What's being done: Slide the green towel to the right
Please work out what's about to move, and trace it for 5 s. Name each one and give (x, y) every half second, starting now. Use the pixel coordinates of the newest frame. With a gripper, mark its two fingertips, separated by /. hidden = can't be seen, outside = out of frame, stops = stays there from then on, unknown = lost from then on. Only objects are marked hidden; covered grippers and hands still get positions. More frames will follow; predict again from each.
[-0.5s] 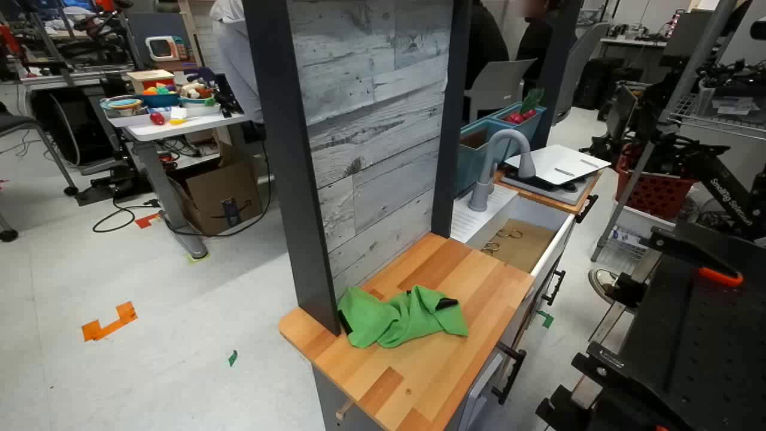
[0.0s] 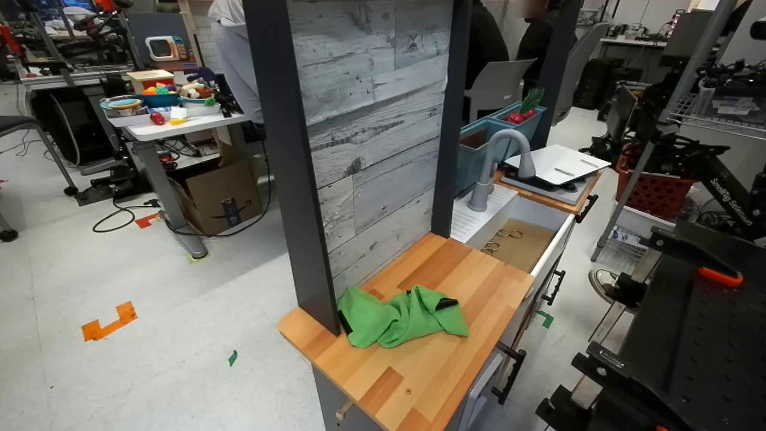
gripper: outside (705, 10)/(722, 0) (583, 140)/(523, 161) (520, 234)/(456, 252) (497, 277)/(438, 298) (495, 275)/(436, 295) (473, 291)/(411, 293) (461, 307)/(406, 295) (452, 329)/(400, 313) (444, 334)/(395, 318) (452, 328)/(405, 313)

